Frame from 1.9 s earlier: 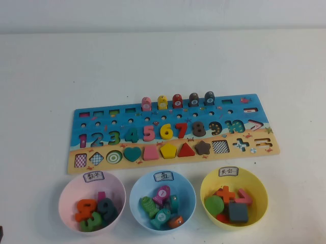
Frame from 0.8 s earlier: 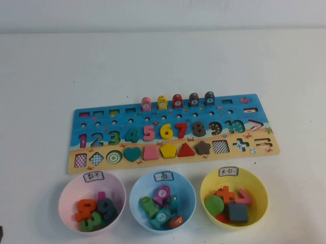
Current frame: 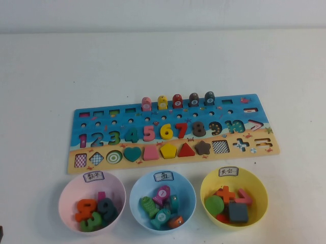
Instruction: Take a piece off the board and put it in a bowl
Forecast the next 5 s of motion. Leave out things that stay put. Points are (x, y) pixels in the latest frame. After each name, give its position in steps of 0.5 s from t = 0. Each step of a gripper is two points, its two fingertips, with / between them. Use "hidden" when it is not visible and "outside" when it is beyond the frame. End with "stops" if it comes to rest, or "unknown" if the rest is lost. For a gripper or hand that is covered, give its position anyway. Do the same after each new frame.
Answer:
robot's right gripper: outside outside (254, 130)/(254, 130) (209, 145)/(212, 144) (199, 147)/(215, 144) (195, 144)/(211, 143) (195, 142)/(211, 140) (195, 145)/(211, 142) (196, 147)/(212, 144) stops

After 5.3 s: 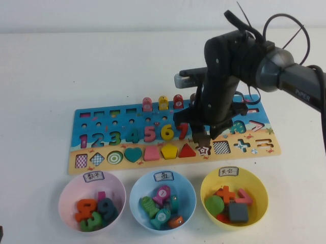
brown star piece: (203, 140) (225, 141) (247, 142) (261, 187) (245, 213) (239, 214) (236, 212) (233, 209) stops
robot's right gripper: (196, 138)/(210, 136) (196, 121)/(210, 118) (235, 131)/(252, 127) (247, 179)/(263, 175) (231, 209)/(246, 204) (222, 204)/(242, 198) (251, 199)/(252, 199) (299, 218)/(299, 218) outside outside outside

